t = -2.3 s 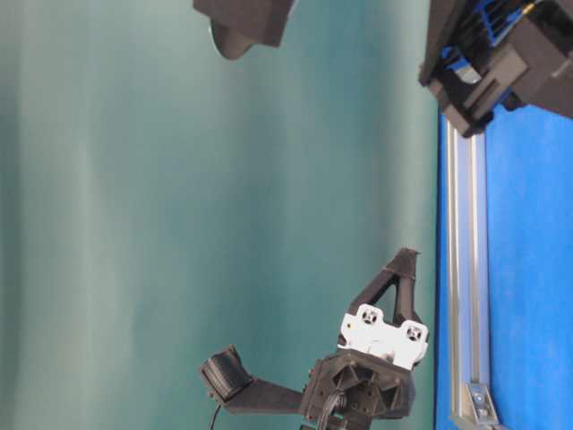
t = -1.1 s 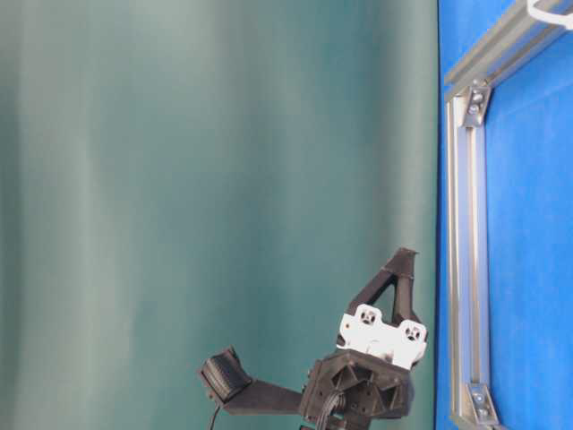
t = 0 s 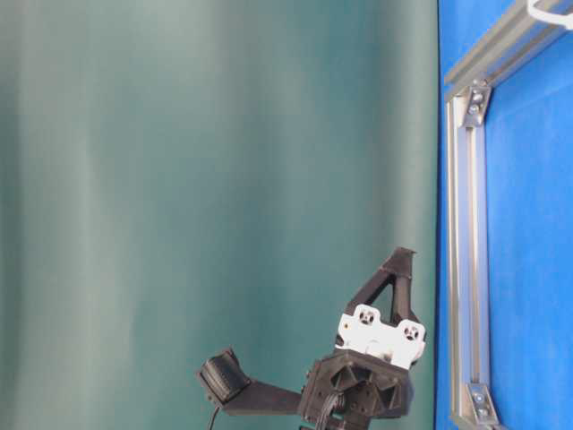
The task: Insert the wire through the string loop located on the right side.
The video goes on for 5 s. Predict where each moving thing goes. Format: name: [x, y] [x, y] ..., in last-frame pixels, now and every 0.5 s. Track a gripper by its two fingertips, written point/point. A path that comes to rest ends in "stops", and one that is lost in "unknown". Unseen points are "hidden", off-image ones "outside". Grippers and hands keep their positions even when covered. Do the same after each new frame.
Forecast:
left gripper: [407, 249]/[405, 248] [407, 249]/[405, 248] [407, 249]/[405, 248] [407, 249]/[405, 248] [407, 249]/[405, 248] [407, 249]/[405, 248] [407, 249]/[405, 248] [407, 249]/[405, 248] [410, 246]/[408, 245] [466, 230]/[463, 229] [501, 226]/[497, 225]

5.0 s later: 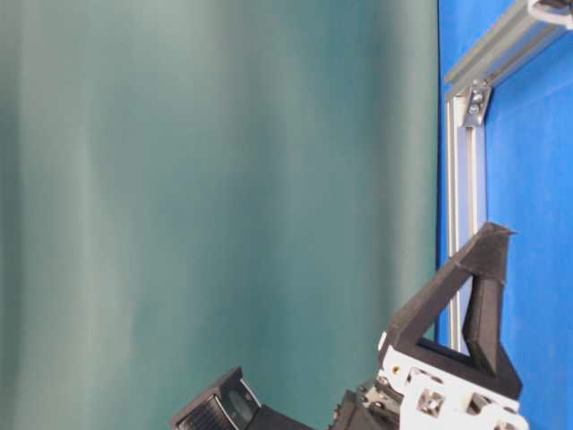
left gripper: [501, 227]/[498, 226] [487, 189]/[484, 188] [499, 114]/[496, 113] [512, 39]/[508, 38] [559, 52]/[556, 50] [571, 97]/[571, 92] [571, 110]/[571, 105] [571, 110]/[571, 106] [571, 112]/[571, 102] stops

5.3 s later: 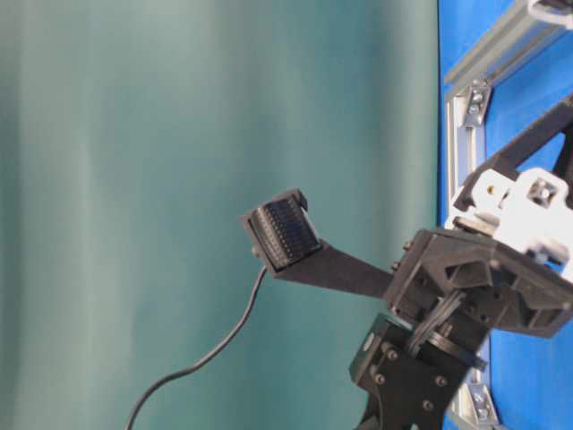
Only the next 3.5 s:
black USB wire: [555, 5] [562, 8] [539, 66] [498, 158] [509, 216] [543, 264] [571, 309] [571, 309]
left gripper: [571, 112]/[571, 97] [571, 112]/[571, 100] [553, 180]/[548, 170] [522, 291]/[510, 282] outside outside outside outside
right gripper: outside [546, 19]/[553, 7] [539, 19]/[546, 7] [528, 19]/[534, 6] stops

